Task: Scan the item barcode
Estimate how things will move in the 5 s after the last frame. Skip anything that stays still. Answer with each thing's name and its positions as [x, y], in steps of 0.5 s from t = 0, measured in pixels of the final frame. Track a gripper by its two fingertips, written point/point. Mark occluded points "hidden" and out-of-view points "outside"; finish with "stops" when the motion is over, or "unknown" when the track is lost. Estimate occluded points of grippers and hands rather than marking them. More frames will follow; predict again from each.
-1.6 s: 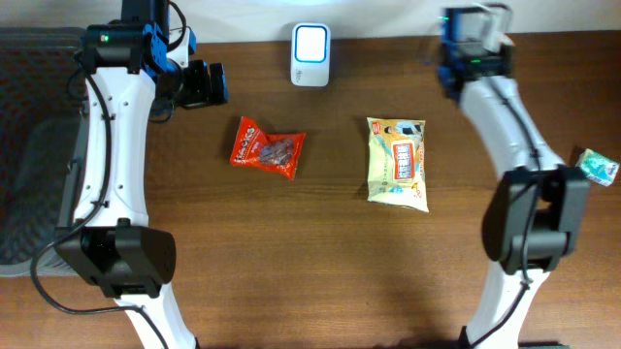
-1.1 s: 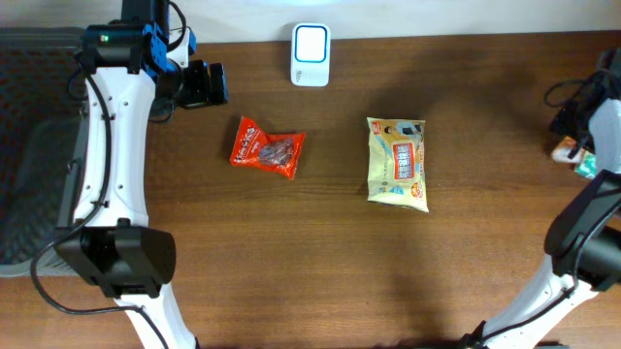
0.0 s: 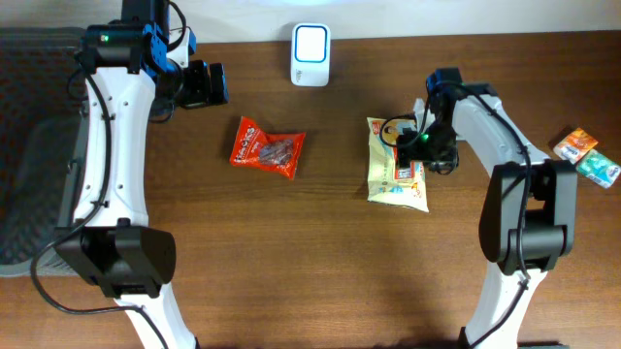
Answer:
pale yellow snack bag: [397, 164] [380, 163] [362, 163] [348, 163] [360, 158] [376, 137] [415, 142] [469, 169] [486, 174] [489, 172] [369, 132]
right gripper: [399, 155]/[411, 164] [374, 171]/[387, 172] [350, 186]/[363, 180] [330, 196]/[343, 184] [345, 183]/[355, 169] [374, 146]/[380, 143] [386, 132]/[398, 138] [386, 142]/[409, 152] [435, 180]/[451, 185] [456, 185]/[466, 177] [359, 146]/[367, 150]

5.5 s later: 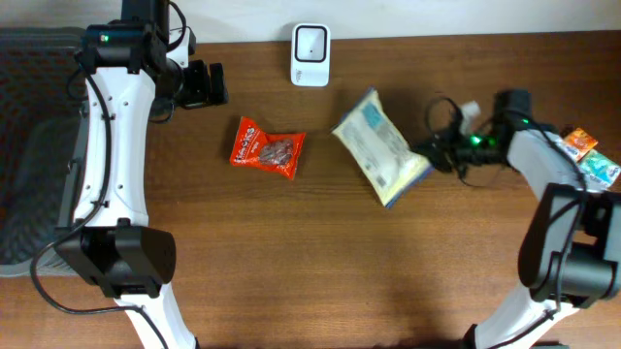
pale yellow snack bag: [381, 147] [396, 159] [381, 166] [372, 170] stops
red candy bag: [267, 149] [267, 149] [267, 149] [267, 149] [267, 149] [270, 149] [279, 146] [292, 143] [305, 140] [309, 145] [307, 153]
right gripper: [414, 147]/[432, 165] [414, 151]/[430, 159] [371, 174]/[388, 178] [329, 170]/[347, 174] [290, 147]/[307, 154] [277, 149]/[291, 156] [293, 148]/[301, 150] [294, 151]/[304, 148] [295, 154]/[306, 146] [295, 159]/[307, 156] [296, 161]/[309, 167]

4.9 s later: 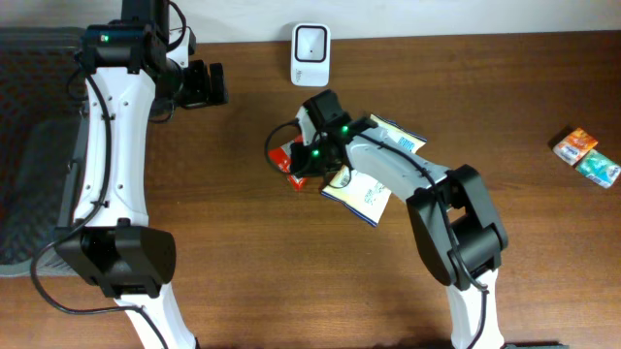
pale yellow snack bag: [374, 170] [374, 170] [374, 170] [374, 170] [373, 170] [392, 168] [476, 148] [456, 141] [405, 175] [411, 173] [393, 137]
right gripper: [293, 165]/[306, 171] [309, 145]/[324, 151] [343, 134]/[359, 141] [373, 143]/[391, 153] [382, 161]/[397, 169] [402, 162]/[409, 165] [460, 145]/[467, 140] [431, 142]/[440, 136] [367, 167]/[381, 160] [386, 167]/[397, 168] [380, 136]/[389, 140]

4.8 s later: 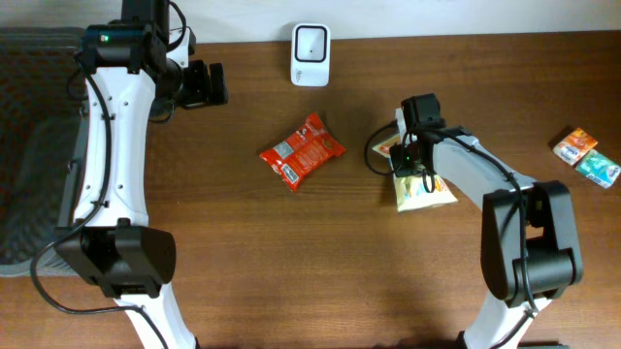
pale yellow snack bag: [415, 172] [360, 85] [332, 60] [316, 35] [311, 30] [309, 25] [309, 22] [309, 19] [318, 27] [314, 27] [407, 46]
right gripper: [397, 168]/[408, 173] [355, 88]/[361, 92] [324, 77]/[330, 80] [308, 59]/[314, 62] [304, 48]/[310, 51] [301, 43]/[306, 46] [300, 41]/[306, 44] [300, 38]/[306, 41] [307, 28]/[312, 31] [307, 40]/[313, 42] [407, 44]/[415, 48]

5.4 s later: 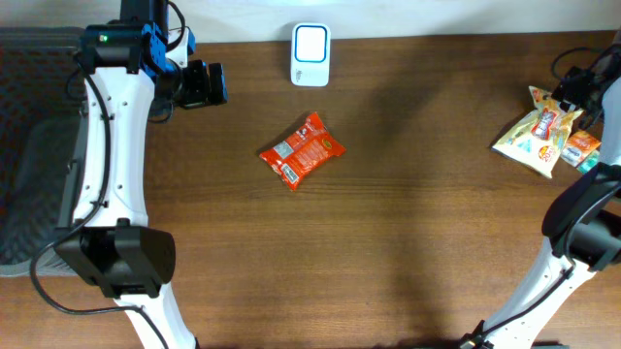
red candy bag: [302, 151] [302, 151] [300, 151] [292, 152] [290, 151] [295, 147] [301, 142] [301, 142] [434, 114] [411, 144] [395, 160]
right gripper: [554, 97]/[569, 107] [388, 109]/[415, 120] [304, 141]/[323, 143] [313, 150]/[325, 156] [284, 140]/[308, 162] [297, 133]/[314, 149] [325, 121]/[333, 128] [299, 145]/[310, 151] [415, 117]/[420, 112] [385, 130]/[400, 131] [376, 148]/[393, 153]

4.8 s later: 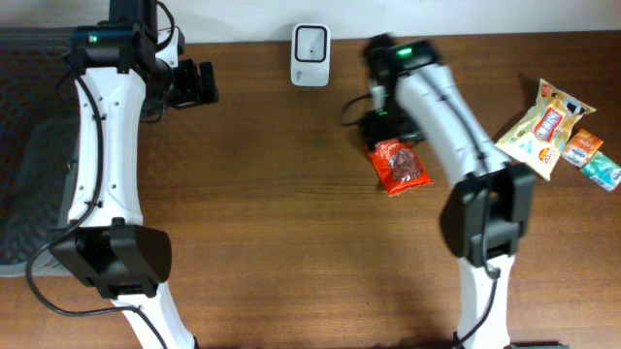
red candy bag: [397, 162] [392, 158] [337, 63] [314, 29] [450, 70] [544, 103] [549, 114] stops
right gripper: [367, 138]/[387, 142] [390, 163]/[401, 170] [336, 78]/[343, 82] [314, 48]/[320, 51] [446, 77]/[452, 82] [513, 131]/[524, 135] [478, 190]/[496, 195] [450, 216]/[472, 224] [437, 214]/[476, 216] [436, 205]/[494, 200] [440, 208]/[496, 207]

